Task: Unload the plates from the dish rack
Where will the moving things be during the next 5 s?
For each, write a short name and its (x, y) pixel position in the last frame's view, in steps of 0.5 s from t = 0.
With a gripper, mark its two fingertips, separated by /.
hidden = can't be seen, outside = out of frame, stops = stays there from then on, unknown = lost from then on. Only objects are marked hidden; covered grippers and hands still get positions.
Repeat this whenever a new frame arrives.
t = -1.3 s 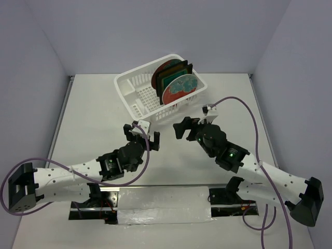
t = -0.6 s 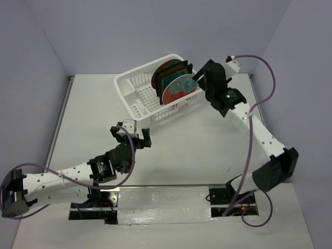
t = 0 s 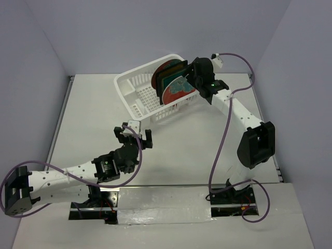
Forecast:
round red and teal plate: (180, 90) (180, 90) (180, 90) (179, 90) (179, 91) (179, 91) (181, 84) (183, 74) (211, 60) (229, 95) (237, 119)
robot's right gripper: (184, 71)/(193, 80) (178, 72)/(186, 80) (176, 73)/(182, 79) (176, 76)/(180, 80) (176, 78)/(179, 81) (177, 80)/(179, 82) (177, 77)/(178, 79) (184, 66)/(185, 67) (211, 45)/(212, 46) (229, 92)/(230, 92) (233, 106)/(233, 106)

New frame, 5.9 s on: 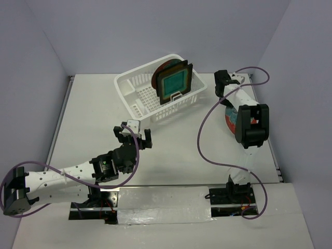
round red and teal plate: (241, 119) (240, 119) (236, 118) (233, 118) stops
robot's left gripper: (130, 127)/(149, 129) (131, 127)/(150, 129) (131, 127)/(150, 129) (132, 127)/(151, 129) (150, 105)/(168, 112) (149, 65)/(162, 72) (166, 71)/(170, 76) (163, 67)/(167, 71) (165, 74)/(168, 78) (167, 76)/(169, 78) (168, 78)/(170, 80)
robot's right gripper: (230, 106)/(232, 107) (228, 106)/(230, 107) (219, 108)/(224, 110) (214, 102)/(219, 105) (215, 93)/(224, 99) (213, 112)/(219, 112) (213, 116)/(218, 114) (212, 117)/(217, 115) (210, 118)/(215, 115) stops

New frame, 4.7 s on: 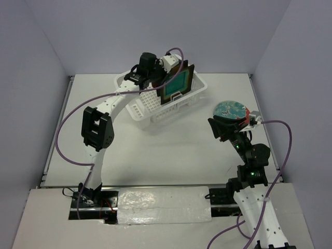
square teal plate: (176, 85) (176, 85) (176, 85) (173, 86) (173, 76) (176, 82) (178, 136) (184, 138) (185, 148) (187, 149) (189, 141)
robot's left gripper: (168, 76)/(169, 78) (168, 78)/(169, 79) (168, 78)/(169, 80) (164, 80)/(166, 81) (162, 66)/(163, 67) (161, 73)/(162, 74) (164, 125)/(165, 126) (169, 128)/(170, 129) (172, 138)/(173, 139) (172, 139)/(173, 140) (172, 133)/(174, 134)
robot's right gripper: (209, 118)/(214, 115) (209, 118)/(214, 115) (209, 118)/(214, 115) (209, 118)/(214, 115) (208, 117)/(213, 115) (211, 112)/(216, 112) (222, 112)/(232, 114) (227, 113)/(237, 116) (230, 115)/(240, 117) stops

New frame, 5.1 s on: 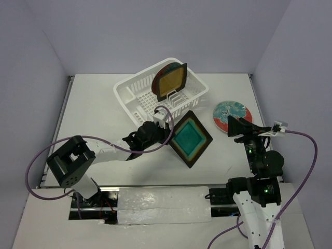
robot's left gripper: (172, 133)/(174, 134) (171, 138)/(172, 138) (175, 140)/(176, 140) (172, 142)/(174, 143) (169, 145)/(174, 147) (164, 142)/(172, 145) (158, 141)/(168, 145) (169, 96)/(180, 101) (156, 71)/(165, 75) (156, 71)/(164, 76) (158, 75)/(165, 80)
robot's right gripper: (230, 115)/(240, 117) (229, 116)/(240, 117) (229, 116)/(240, 118) (230, 116)/(240, 118) (229, 117)/(239, 118) (226, 117)/(237, 118) (225, 116)/(236, 117) (224, 116)/(235, 117) (221, 118)/(232, 118) (220, 118)/(231, 117) (219, 116)/(229, 116)

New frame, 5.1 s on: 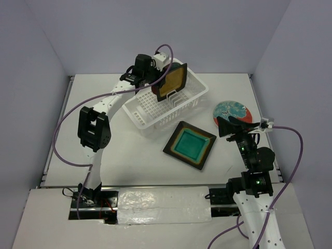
square amber plate: (172, 82) (172, 82) (172, 82) (172, 82) (171, 82) (170, 80) (171, 74) (175, 80) (186, 111) (180, 124) (182, 128)
robot's left gripper: (158, 78)/(165, 82) (160, 79)/(164, 82) (160, 80)/(162, 81) (160, 79)/(162, 80) (160, 79)/(162, 80) (158, 76)/(160, 77) (159, 67)/(161, 69) (154, 63)/(156, 64) (167, 108)/(169, 108) (162, 116)/(164, 116) (165, 122)/(167, 122)
robot's right gripper: (219, 116)/(229, 116) (218, 116)/(229, 116) (218, 116)/(229, 116) (218, 117)/(228, 116) (218, 117)/(229, 116) (218, 117)/(228, 116) (218, 116)/(228, 116) (219, 113)/(228, 115) (222, 114)/(232, 117) (225, 115)/(235, 118) (225, 115)/(235, 118)

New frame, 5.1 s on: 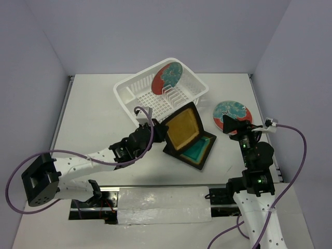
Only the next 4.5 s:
square amber plate: (182, 128) (180, 129) (180, 132) (183, 137) (186, 139) (189, 142) (190, 143) stops
robot's left gripper: (166, 125)/(167, 125) (161, 130)/(163, 129) (164, 135)/(166, 135) (166, 138)/(167, 138) (168, 142)/(170, 142) (173, 145)/(174, 144) (173, 146)/(174, 145) (174, 148)/(176, 146) (171, 151)/(180, 143) (178, 151)/(191, 140)

